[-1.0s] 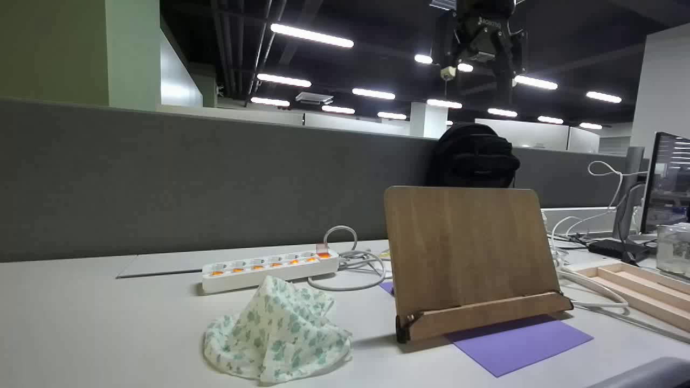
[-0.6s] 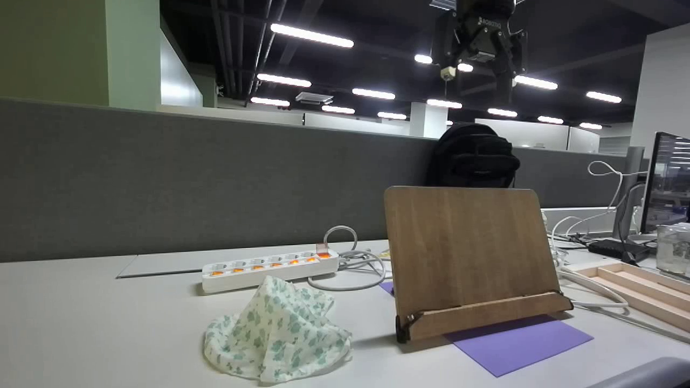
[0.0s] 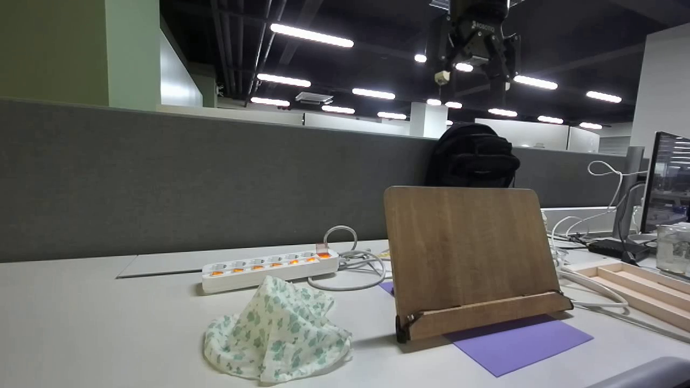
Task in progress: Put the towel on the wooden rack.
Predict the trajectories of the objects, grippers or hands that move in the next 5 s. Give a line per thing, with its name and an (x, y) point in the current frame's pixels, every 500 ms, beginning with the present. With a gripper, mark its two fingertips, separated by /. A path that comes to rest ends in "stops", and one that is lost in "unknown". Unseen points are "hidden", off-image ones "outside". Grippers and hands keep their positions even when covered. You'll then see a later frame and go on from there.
white towel with green pattern: (277, 335) (277, 335) (277, 335) (277, 335) (277, 335) (277, 335) (277, 335) (280, 329) (293, 300) (306, 271) (338, 209)
black two-finger gripper: (441, 99)/(497, 106) (373, 154)/(421, 157) (266, 205)/(323, 200) (260, 241)/(318, 231) (287, 280)/(329, 253) (281, 308)/(319, 277) (276, 336)/(310, 301) (274, 348)/(303, 312) (289, 291)/(307, 270) (303, 235)/(312, 228) (338, 164)/(342, 164)

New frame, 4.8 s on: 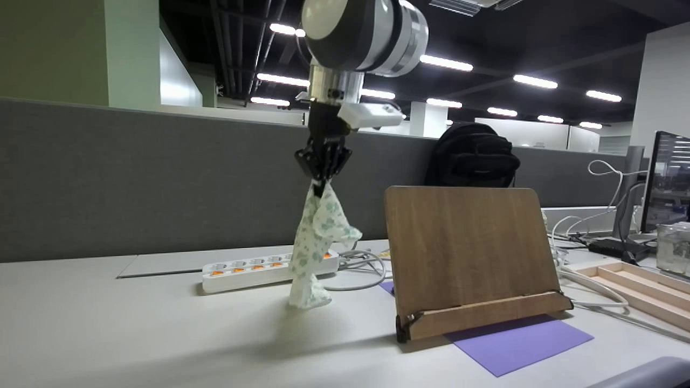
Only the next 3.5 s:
white towel with green pattern: (318, 244) (366, 163) (370, 169) (408, 161) (447, 153) (473, 189) (487, 223) (475, 232)
black two-finger gripper: (317, 197)/(321, 196) (366, 121)/(370, 121) (371, 124)/(375, 124) (409, 114)/(413, 114) (447, 105)/(451, 105) (486, 113)/(493, 112) (510, 119)/(525, 118) (498, 112)/(526, 112)

